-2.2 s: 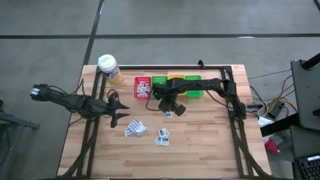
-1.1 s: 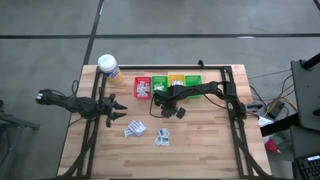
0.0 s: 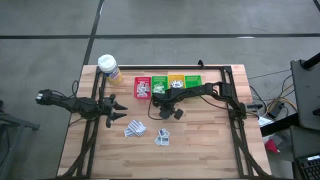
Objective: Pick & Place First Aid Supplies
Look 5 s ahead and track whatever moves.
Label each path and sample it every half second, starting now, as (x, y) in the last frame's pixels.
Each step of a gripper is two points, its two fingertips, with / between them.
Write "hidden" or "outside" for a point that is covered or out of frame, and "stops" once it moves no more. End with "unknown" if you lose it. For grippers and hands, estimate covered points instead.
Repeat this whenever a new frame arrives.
robot's right gripper: (167, 115)/(165, 114) (160, 111)/(160, 111) (161, 101)/(161, 101) (167, 85)/(167, 85) (172, 79)/(172, 79) (174, 83)/(174, 83) (173, 85)/(173, 85) (173, 86)/(173, 84) (173, 82)/(173, 78) (175, 85)/(175, 85) (176, 86)/(176, 86)

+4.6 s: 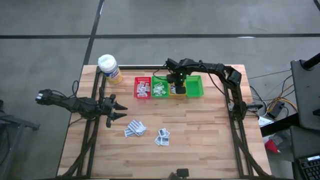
robot's left gripper: (128, 111)/(128, 116) (128, 111)/(128, 116) (128, 111)/(128, 116) (128, 111)/(128, 116) (128, 111)/(128, 116) (127, 119)/(125, 124) stops
robot's right gripper: (175, 86)/(175, 86) (175, 84)/(175, 84) (175, 81)/(175, 81) (176, 110)/(176, 110) (168, 129)/(168, 129) (163, 138)/(162, 136) stops

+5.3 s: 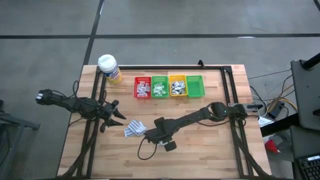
robot's right gripper: (164, 137)/(163, 135) (165, 137)/(164, 135) (165, 136)/(164, 135) (164, 134)/(164, 132) (162, 132)/(160, 128) (165, 138)/(163, 134) (164, 134)/(163, 131) (164, 132)/(163, 129) (163, 130)/(162, 127) (163, 128)/(162, 126) (162, 126)/(162, 125)

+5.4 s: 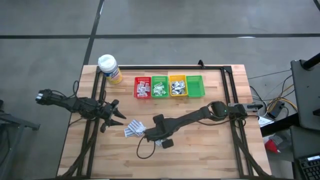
robot's right gripper: (161, 132)/(160, 130) (160, 130)/(159, 128) (161, 129)/(160, 126) (162, 128)/(161, 125) (161, 125)/(161, 123) (161, 124)/(160, 122) (161, 121)/(161, 121) (162, 119)/(162, 119) (161, 114)/(161, 114) (164, 118)/(164, 118) (165, 117)/(163, 114)

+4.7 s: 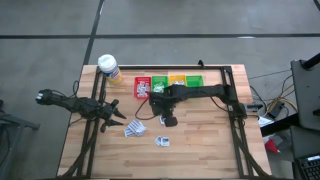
robot's right gripper: (163, 117)/(163, 116) (164, 117)/(161, 113) (162, 116)/(159, 112) (163, 118)/(160, 115) (163, 121)/(160, 118) (163, 121)/(160, 117) (163, 121)/(161, 119) (161, 120)/(161, 120) (161, 119)/(161, 119) (158, 113)/(158, 113) (159, 116)/(159, 116)

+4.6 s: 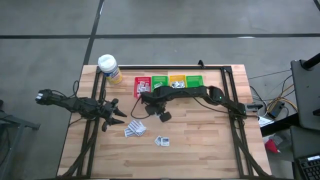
small white wipe packet: (159, 114) (161, 118) (162, 120) (163, 121) (164, 122) (163, 122) hidden hidden hidden (165, 121) (165, 121)
robot's right gripper: (157, 112)/(157, 112) (159, 116)/(159, 116) (161, 118)/(160, 115) (166, 117)/(164, 114) (165, 122)/(163, 118) (165, 120)/(163, 116) (165, 123)/(163, 119) (165, 122)/(163, 118) (164, 119)/(163, 116) stops

